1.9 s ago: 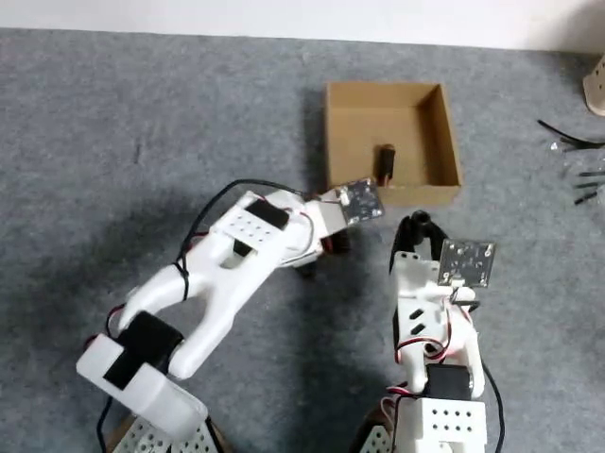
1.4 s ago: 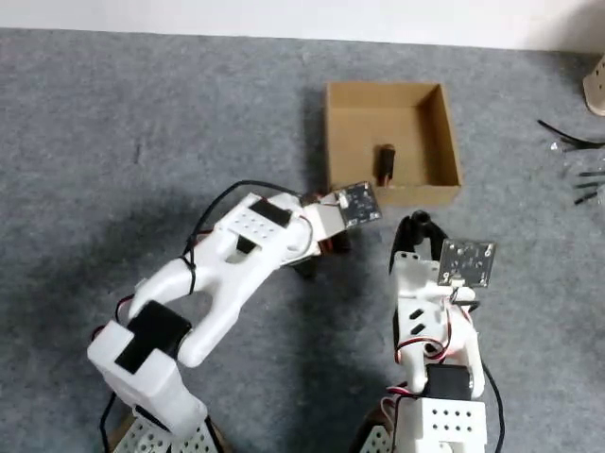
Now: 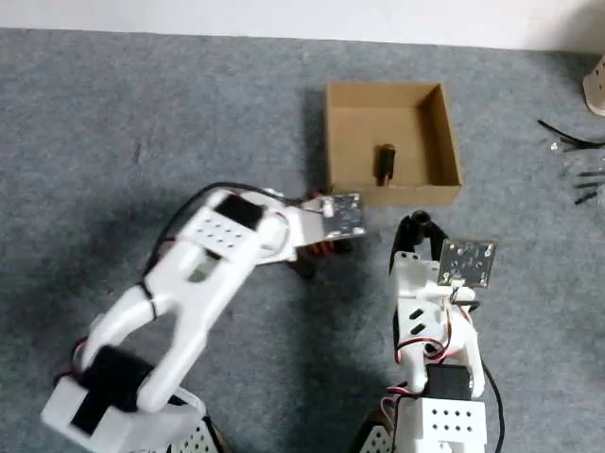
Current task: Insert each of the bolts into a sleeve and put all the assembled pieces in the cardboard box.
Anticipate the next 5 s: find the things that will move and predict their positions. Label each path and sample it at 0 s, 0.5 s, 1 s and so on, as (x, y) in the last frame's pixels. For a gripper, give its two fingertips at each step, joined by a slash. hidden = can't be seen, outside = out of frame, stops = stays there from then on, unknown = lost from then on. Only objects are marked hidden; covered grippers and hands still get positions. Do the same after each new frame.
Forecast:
copper bolt: hidden hidden hidden (202, 246) (202, 246) (203, 248) (205, 252) (204, 247) (204, 238) (204, 231) (200, 223)
left gripper: (265, 226)/(272, 236) (230, 210)/(236, 223) (195, 194)/(199, 211) (168, 189)/(180, 202) (171, 220)/(194, 214) (192, 259)/(213, 237) (201, 266)/(218, 242) (194, 255)/(210, 230) (188, 243)/(199, 224) (187, 235)/(197, 220) (181, 217)/(192, 206)

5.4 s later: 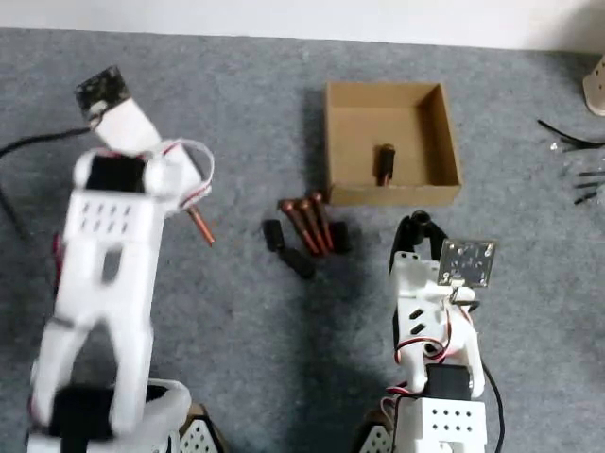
copper bolt: (196, 215) (170, 247) (175, 228) (236, 228) (285, 226) (281, 216) (283, 219) (285, 225) (290, 231) (302, 236) (313, 241)
black sleeve: (421, 225) (398, 226) (359, 230) (334, 237) (313, 242) (313, 242) (311, 244) (308, 246) (306, 247) (312, 245) (318, 244)
left gripper: (175, 201)/(188, 193) (148, 231)/(167, 226) (153, 210)/(174, 203) (215, 213)/(236, 207) (263, 213)/(286, 209) (259, 205)/(282, 200) (260, 206)/(284, 202) (263, 209)/(286, 207) (265, 214)/(290, 212) (260, 222)/(298, 221) (256, 230)/(306, 230)
right gripper: (408, 218)/(428, 222) (386, 219)/(406, 222) (347, 226)/(369, 226) (319, 234)/(341, 229) (297, 241)/(320, 232) (297, 241)/(320, 232) (294, 243)/(316, 233) (291, 245)/(312, 235) (290, 246)/(310, 235) (296, 243)/(317, 233) (303, 240)/(324, 231)

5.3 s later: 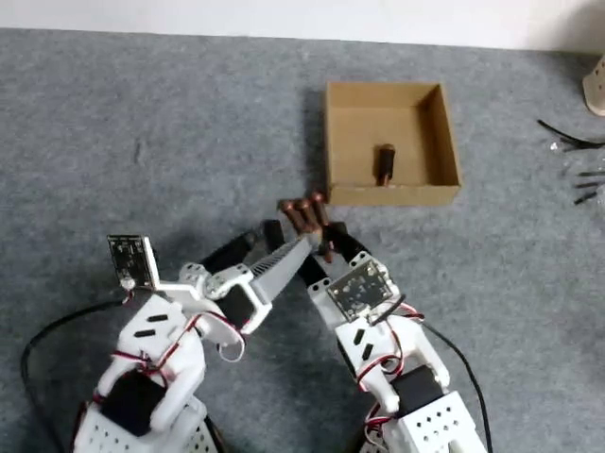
copper bolt: (320, 243) (342, 234) (366, 228) (374, 218) (369, 161) (372, 146) (355, 163) (340, 167) stops
black sleeve: (321, 243) (344, 236) (366, 231) (374, 222) (369, 163) hidden (341, 171) stops
copper bolt with black sleeve: (386, 165) (386, 165) (386, 165) (386, 165) hidden hidden hidden (407, 169) stops
left gripper: (253, 235)/(311, 236) (222, 227)/(256, 225) (185, 213)/(193, 216) (163, 213)/(170, 216) stops
right gripper: (307, 239)/(328, 229) (328, 231)/(351, 221) (351, 225)/(374, 218) (361, 215)/(383, 209) (356, 159)/(379, 156) (361, 147)/(382, 144) (367, 158)/(401, 154) (346, 180)/(390, 173) (332, 222)/(372, 213) (332, 240)/(367, 231) (332, 239)/(365, 231)

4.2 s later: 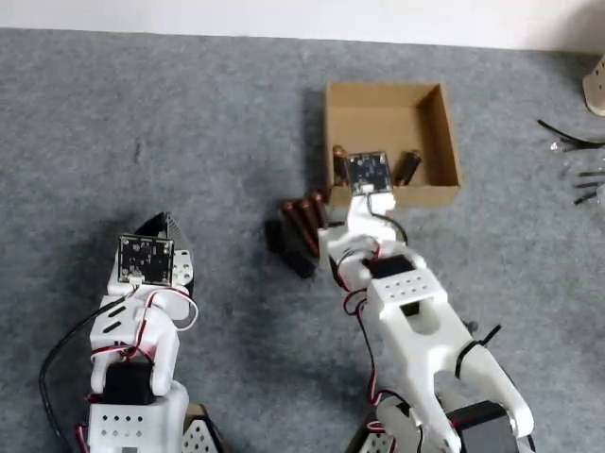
black sleeve: (340, 237) hidden hidden hidden hidden (351, 238) (355, 243) (371, 236) (385, 225) stops
left gripper: (164, 213)/(170, 215) (164, 213)/(170, 215) (164, 213)/(170, 215) (164, 213)/(170, 215) (164, 213)/(170, 215) (166, 213)/(172, 215) (174, 213)/(184, 215) (182, 216)/(196, 217) (206, 223)/(221, 223) (249, 226)/(270, 227) (277, 223)/(306, 222)
right gripper: (332, 241)/(369, 231) (332, 240)/(366, 231) (333, 238)/(364, 230) (334, 238)/(361, 231) (339, 237)/(359, 232) (341, 236)/(360, 232) (345, 240)/(366, 236) (361, 229)/(381, 226) (374, 217)/(394, 213) stops

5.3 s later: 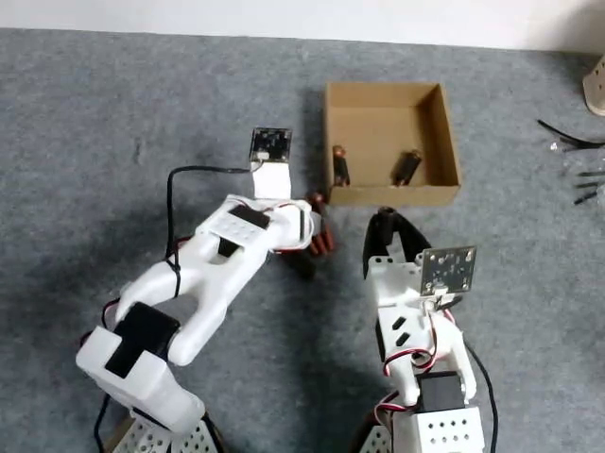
black sleeve: (386, 226) (386, 226) (386, 226) (386, 226) (386, 226) (386, 226) (386, 226) (386, 226) (376, 227) (364, 230) (347, 235)
copper bolt: (300, 227) (300, 227) (295, 230) (290, 233) (281, 236) (271, 240) (269, 241) (270, 241) (267, 235) (263, 229) (264, 223)
black sleeve: hidden hidden hidden (272, 246) (264, 250) (254, 255) (254, 257) (256, 259) hidden hidden hidden
black sleeve: (299, 263) (299, 263) (299, 264) (299, 264) (292, 274) (283, 286) (271, 316) (268, 323) stops
left gripper: (283, 224)/(317, 222) (284, 225)/(322, 221) (278, 225)/(307, 220) (272, 226)/(292, 220) (265, 229)/(282, 223) (258, 232)/(274, 226) (258, 233)/(274, 227) (259, 233)/(275, 227) (256, 229)/(273, 225) (253, 224)/(270, 222) (254, 218)/(273, 219)
right gripper: (375, 217)/(395, 213) (375, 217)/(395, 213) (375, 217)/(395, 213) (375, 217)/(395, 213) (375, 217)/(395, 213) (375, 217)/(395, 213) (375, 217)/(395, 213) (375, 217)/(395, 213) (365, 219)/(385, 215) (353, 221)/(372, 216) (335, 227)/(355, 221)

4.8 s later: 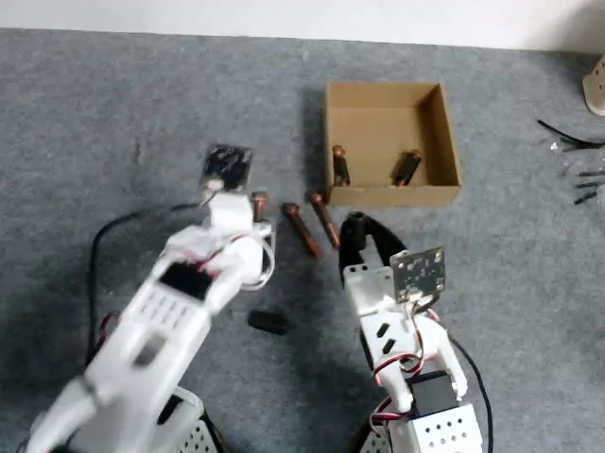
black sleeve: (356, 231) (334, 241) (312, 251) (309, 251) (306, 243) (299, 244) (298, 245) (298, 246) (299, 246) (300, 246) (323, 237)
copper bolt: (260, 225) (271, 221) (281, 217) (287, 218) (272, 204) (267, 202) (268, 204) (278, 217) (290, 232) (302, 247) (324, 237)
left gripper: (251, 221)/(268, 221) (259, 214)/(279, 216) (266, 208)/(289, 211) (272, 212)/(295, 215) (260, 202)/(282, 202) (255, 199)/(275, 197) (254, 200)/(275, 197) (260, 207)/(290, 211) (268, 215)/(310, 228) (275, 223)/(329, 245) (233, 210)/(272, 221)
right gripper: (345, 223)/(365, 217) (321, 233)/(341, 226) (296, 244)/(317, 235) (294, 244)/(314, 235) (290, 237)/(311, 226) (285, 238)/(306, 228) (284, 239)/(304, 228) (284, 239)/(305, 228) (284, 239)/(306, 228) (285, 240)/(306, 228) (308, 228)/(331, 219)

